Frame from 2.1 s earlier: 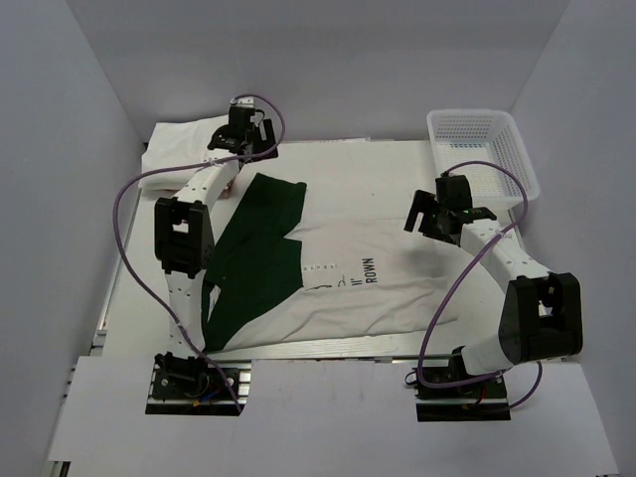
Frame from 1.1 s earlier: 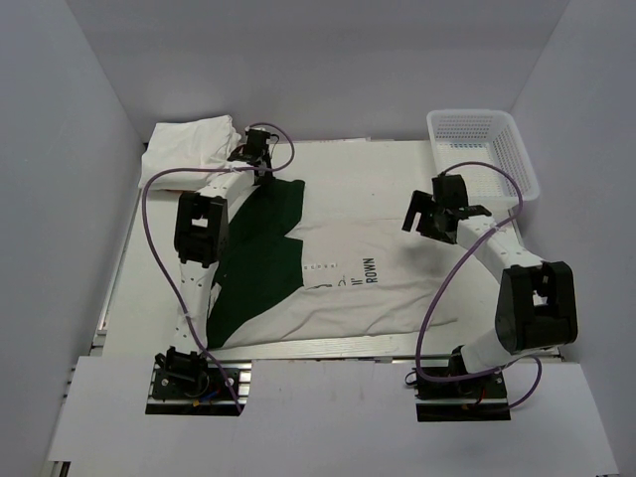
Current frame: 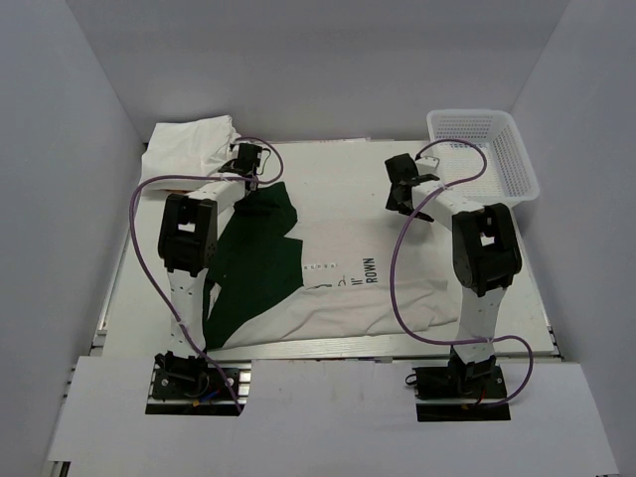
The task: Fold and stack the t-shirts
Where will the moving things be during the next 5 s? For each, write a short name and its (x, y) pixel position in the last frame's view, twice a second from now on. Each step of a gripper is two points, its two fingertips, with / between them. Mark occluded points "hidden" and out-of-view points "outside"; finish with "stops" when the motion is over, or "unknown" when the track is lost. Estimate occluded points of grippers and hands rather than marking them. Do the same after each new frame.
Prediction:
white and green t-shirt: (322, 273) (322, 273) (322, 273) (324, 274) (326, 282) (324, 291) stops
robot's left gripper: (242, 194)/(242, 194) (245, 193)/(245, 193) (250, 179)/(250, 179) (248, 195)/(248, 195) (240, 236)/(240, 236) (216, 278)/(216, 278) (201, 315)/(219, 289) (218, 282)/(241, 257) (237, 284)/(262, 264) stops
robot's right gripper: (402, 208)/(430, 216) (408, 213)/(433, 223) (416, 213)/(419, 214) (419, 217)/(419, 217) (417, 222)/(417, 222) (429, 235)/(429, 235) (434, 257)/(463, 271) (409, 244)/(439, 250) (391, 252)/(421, 250) (425, 277)/(458, 285) (430, 259)/(460, 274)

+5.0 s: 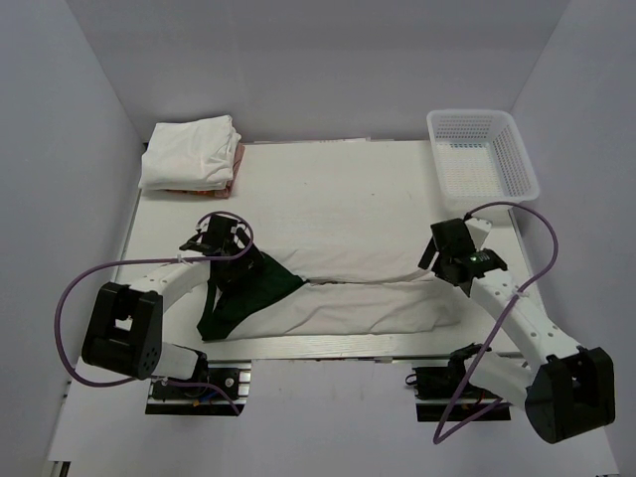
robot's left gripper: (235, 282)/(261, 262) (231, 283)/(256, 263) (230, 283)/(255, 263) (229, 283)/(254, 262) (232, 286)/(258, 270) (244, 288)/(252, 284) (227, 290)/(249, 277) (235, 288)/(245, 282) (249, 284)/(249, 284) (258, 317)/(266, 313) (242, 292)/(273, 277)
robot's right gripper: (431, 262)/(461, 277) (411, 243)/(440, 256) (432, 271)/(460, 284) (441, 279)/(469, 295) (418, 233)/(447, 245) (408, 248)/(437, 259) (410, 250)/(440, 260) (414, 250)/(444, 260) (414, 254)/(444, 265) (411, 258)/(440, 268) (409, 259)/(438, 268)

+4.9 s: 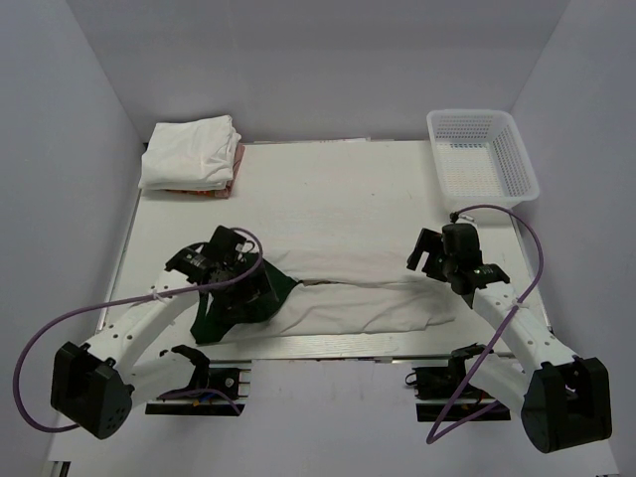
white and green t-shirt: (320, 294) (320, 294) (320, 294) (320, 294) (320, 294) (320, 294) (320, 295) (320, 295) (339, 253) (350, 243) (351, 254)
robot's left gripper: (245, 314)/(277, 298) (240, 292)/(272, 280) (238, 330)/(271, 317) (243, 319)/(276, 305) (238, 286)/(270, 277) (226, 324)/(259, 312) (236, 325)/(269, 309) (235, 314)/(267, 301) (281, 224)/(310, 216) (334, 162)/(357, 157) (344, 162)/(365, 159)
robot's right gripper: (410, 259)/(439, 268) (408, 258)/(437, 267) (406, 264)/(435, 272) (405, 265)/(434, 273) (404, 267)/(432, 274) (404, 267)/(432, 274) (404, 269)/(432, 277) (401, 270)/(429, 278) (383, 276)/(409, 282) (337, 348)/(357, 336) (345, 345)/(369, 329)

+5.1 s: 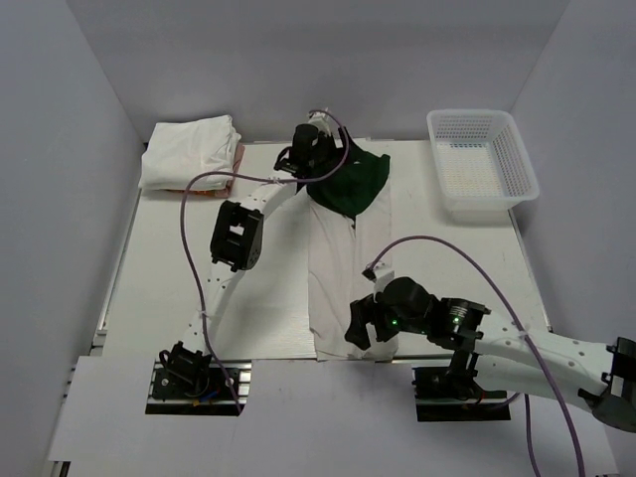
white and green t-shirt: (351, 254) (351, 254) (351, 254) (347, 239) (345, 234) (344, 234) (344, 234) (344, 232) (344, 216) (344, 205) (344, 198)
robot's left gripper: (344, 154)/(366, 151) (302, 187)/(329, 187) (265, 291)/(290, 285) (266, 295)/(292, 288) (283, 313)/(308, 309) (304, 327)/(325, 327) (315, 329)/(315, 329) (308, 328)/(308, 328) (314, 284)/(314, 284) (312, 216)/(312, 216) (315, 198)/(315, 198)
robot's right gripper: (345, 336)/(369, 321) (356, 295)/(388, 289) (337, 254)/(366, 253) (323, 222)/(351, 225) (336, 248)/(364, 250) (368, 300)/(395, 306) (365, 316)/(385, 322) (380, 325)/(380, 325) (375, 282)/(375, 282) (375, 222)/(375, 222) (376, 208)/(376, 208)

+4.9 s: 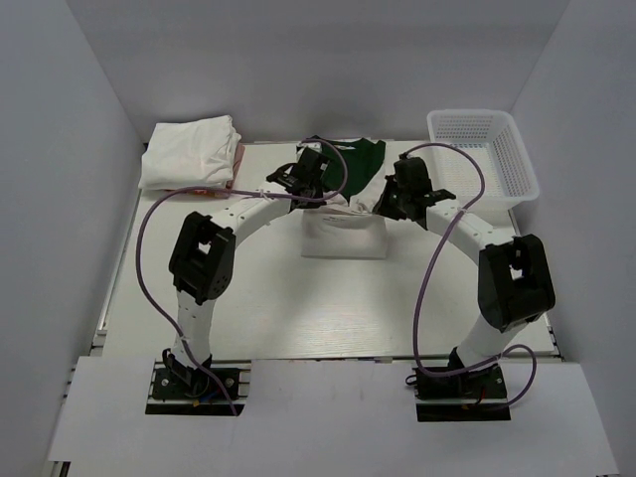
white and green t-shirt: (344, 198) (344, 198) (344, 198) (344, 196) (344, 196) (344, 196) (343, 197) (342, 199) (335, 215) stops
robot's left gripper: (314, 200)/(314, 200) (295, 186)/(325, 185) (278, 222)/(308, 218) (276, 239)/(306, 234) (284, 243)/(314, 239) (305, 245)/(315, 243) (309, 250)/(310, 249) (310, 252)/(310, 252) (307, 276)/(307, 276) (306, 268)/(306, 268) (305, 213)/(305, 213)
robot's right gripper: (376, 209)/(376, 209) (358, 187)/(383, 195) (353, 206)/(376, 209) (340, 191)/(363, 194) (354, 189)/(378, 190) (376, 235)/(403, 240) (378, 249)/(404, 255) (376, 251)/(383, 253) (386, 262)/(386, 262) (388, 256)/(388, 256) (387, 210)/(387, 210)

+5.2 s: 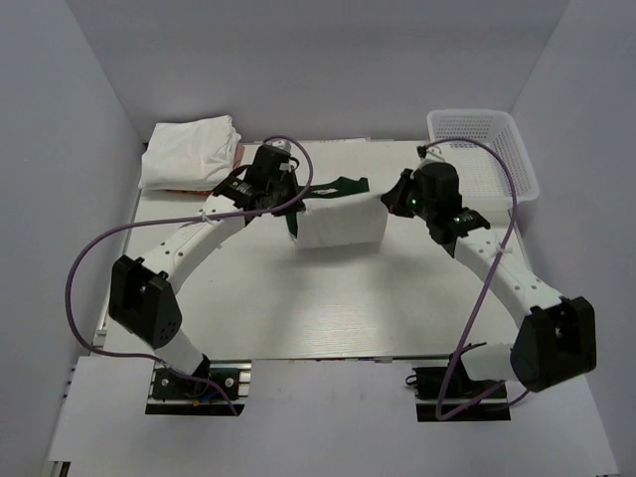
white and green t-shirt: (337, 214) (335, 212) (331, 203) (328, 202) (328, 202) (328, 202) (325, 202) (323, 198) stops
robot's left gripper: (302, 206)/(302, 206) (292, 190)/(292, 190) (292, 180)/(292, 180) (269, 175)/(295, 162) (284, 178)/(307, 173) (297, 180)/(298, 180) (295, 177)/(296, 176) (289, 173)/(291, 172) (274, 186)/(291, 180) (258, 194)/(285, 184) (284, 197)/(290, 195)
robot's right gripper: (384, 197)/(384, 197) (370, 176)/(370, 176) (364, 166)/(364, 166) (348, 160)/(370, 163) (351, 164)/(373, 165) (355, 171)/(360, 170) (356, 172)/(356, 172) (352, 164)/(352, 164) (339, 165)/(359, 165) (348, 164)/(369, 163) (354, 168)/(376, 165)

